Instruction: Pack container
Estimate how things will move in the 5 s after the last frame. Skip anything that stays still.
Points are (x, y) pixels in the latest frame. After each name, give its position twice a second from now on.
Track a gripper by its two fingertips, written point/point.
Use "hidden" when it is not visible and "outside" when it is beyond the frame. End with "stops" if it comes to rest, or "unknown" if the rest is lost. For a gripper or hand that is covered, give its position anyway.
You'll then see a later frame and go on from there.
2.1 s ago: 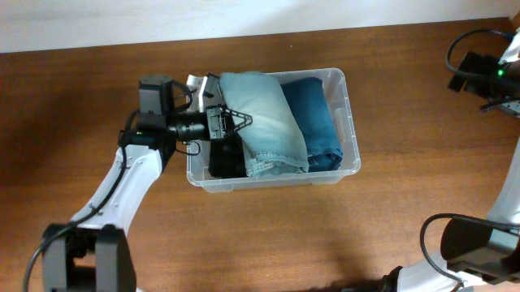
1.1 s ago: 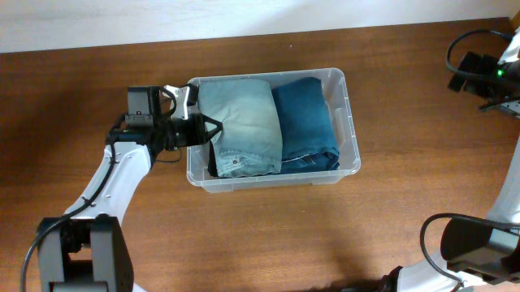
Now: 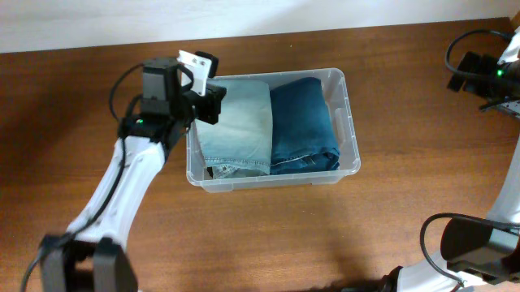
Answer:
robot's left gripper: (224, 91)/(225, 91) (239, 121)/(240, 122) (134, 78)/(180, 82) (102, 115)/(147, 111) (95, 160)/(149, 160) (109, 192)/(160, 191) (111, 197)/(161, 196) (111, 197)/(161, 196) (111, 197)/(161, 196) (111, 197)/(161, 196) (113, 207)/(163, 207)
robot's right gripper: (452, 82)/(498, 105) (451, 82)/(496, 104) (371, 58)/(417, 56) (355, 69)/(402, 64) (382, 139)/(435, 134) (367, 197)/(412, 192) (369, 187)/(415, 183) (359, 173)/(403, 165) stops

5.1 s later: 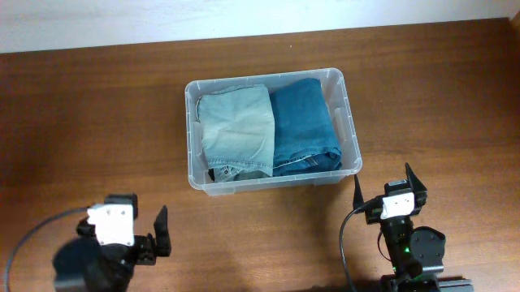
robot's left gripper: (115, 206)/(165, 207) (118, 180)/(167, 181) (127, 190)/(172, 191) stops

